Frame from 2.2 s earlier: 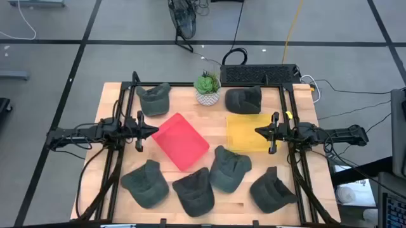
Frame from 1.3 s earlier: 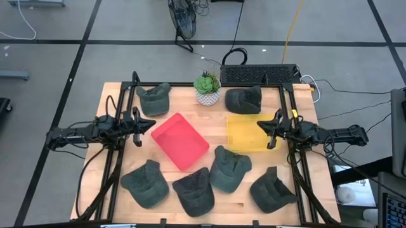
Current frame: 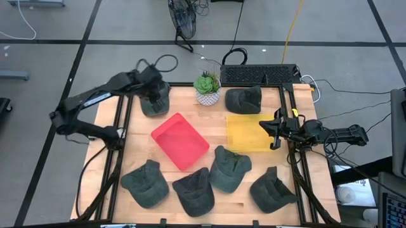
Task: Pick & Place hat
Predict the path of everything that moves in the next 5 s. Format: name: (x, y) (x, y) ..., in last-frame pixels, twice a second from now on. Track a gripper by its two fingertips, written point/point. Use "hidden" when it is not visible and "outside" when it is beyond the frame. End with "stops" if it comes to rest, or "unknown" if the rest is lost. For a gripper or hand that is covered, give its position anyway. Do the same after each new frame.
green baseball cap: (154, 100) (154, 100) (154, 100) (154, 99) (152, 97) (153, 97) (158, 98) (164, 99) (170, 104) (176, 117) (178, 122)
robot's left gripper: (158, 95)/(159, 97) (152, 92)/(154, 96) (150, 93)/(153, 98) (150, 95)/(152, 100) (150, 98)/(151, 98) (149, 94)/(150, 95) (156, 97)/(156, 97) (160, 102)/(161, 102) (166, 104)/(166, 105) (171, 117)/(171, 117) (175, 123)/(175, 123)

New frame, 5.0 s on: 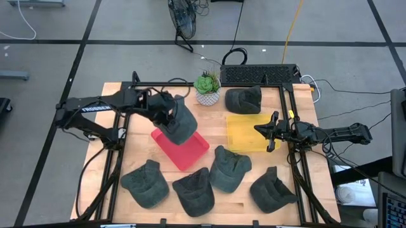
green baseball cap: (178, 122) (179, 131) (179, 137) (179, 140) stops
robot's left gripper: (175, 123)/(175, 123) (179, 132)/(179, 132) (178, 137)/(179, 138) (177, 139)/(178, 140) (182, 138)/(182, 139) (190, 118)/(190, 119) (186, 119)/(187, 120) (182, 122)/(182, 123) (186, 123)/(187, 124) (208, 125)/(208, 126) (208, 118)/(208, 120)

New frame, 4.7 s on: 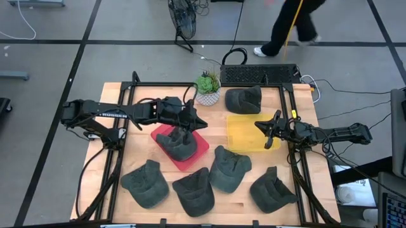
green baseball cap: (229, 170) (229, 170) (229, 170) (229, 170) (229, 170) (229, 170) (229, 170) (229, 171) (229, 173) (225, 174) (203, 156)
robot's left gripper: (208, 125)/(208, 126) (207, 112)/(207, 113) (201, 107)/(201, 108) (188, 117)/(188, 118) (177, 126)/(177, 127) (176, 134)/(175, 136) (175, 136)/(175, 138) (175, 137)/(175, 138) (176, 135)/(175, 136) (176, 133)/(176, 135) (171, 135)/(171, 136)
robot's right gripper: (254, 124)/(254, 124) (253, 125)/(253, 125) (246, 130)/(247, 127) (233, 139)/(234, 135) (226, 158)/(227, 153) (227, 174)/(229, 167) (225, 173)/(227, 166) (226, 171)/(227, 168) (228, 174)/(228, 173) (228, 176)/(228, 175) (209, 156)/(209, 156)

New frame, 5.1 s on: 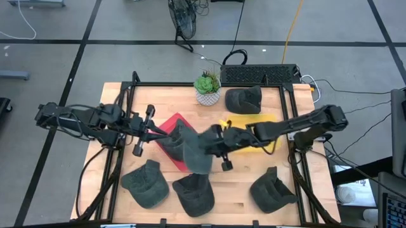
green baseball cap: (199, 151) (183, 142) (180, 140) (182, 138) stops
robot's left gripper: (169, 135)/(169, 137) (167, 135)/(167, 136) (168, 133)/(168, 134) (168, 134)/(168, 135) (168, 134)/(168, 136) (169, 135)/(168, 136) (178, 140)/(178, 141) (182, 139)/(182, 142) (178, 141)/(178, 144) (177, 142)/(177, 145) (176, 138)/(177, 141)
robot's right gripper: (204, 152)/(204, 152) (188, 145)/(188, 144) (188, 144)/(188, 144) (189, 141)/(188, 141) (191, 144)/(190, 143) (188, 135)/(187, 130) (184, 125)/(185, 121) (185, 129)/(186, 125) (186, 125)/(187, 121) stops

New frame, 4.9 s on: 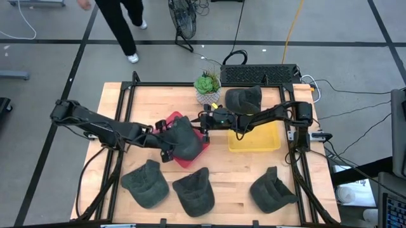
robot's left gripper: (177, 139)/(177, 143) (174, 138)/(174, 142) (169, 141)/(170, 144) (166, 140)/(167, 143) (162, 139)/(163, 143) (167, 139)/(168, 142) (168, 140)/(169, 143) (166, 146)/(166, 149) (165, 142)/(166, 145) (165, 146)/(166, 149) (169, 145)/(169, 148)

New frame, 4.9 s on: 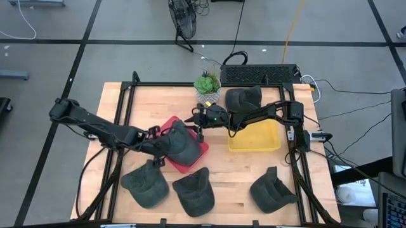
robot's left gripper: (168, 146)/(168, 150) (172, 139)/(173, 143) (177, 134)/(178, 138) (176, 120)/(178, 123) (182, 120)/(184, 123) (182, 118)/(183, 121) (179, 120)/(180, 123) (180, 116)/(182, 119) (181, 112)/(183, 115) (192, 133)/(192, 136) (199, 130)/(199, 134)
robot's right gripper: (183, 125)/(184, 121) (183, 127)/(183, 123) (182, 131)/(182, 127) (190, 131)/(190, 127) (214, 134)/(214, 130) (218, 136)/(219, 132) (218, 137)/(219, 132) (218, 137)/(219, 132) (218, 133)/(219, 129) (220, 138)/(221, 134) (243, 167)/(244, 164)

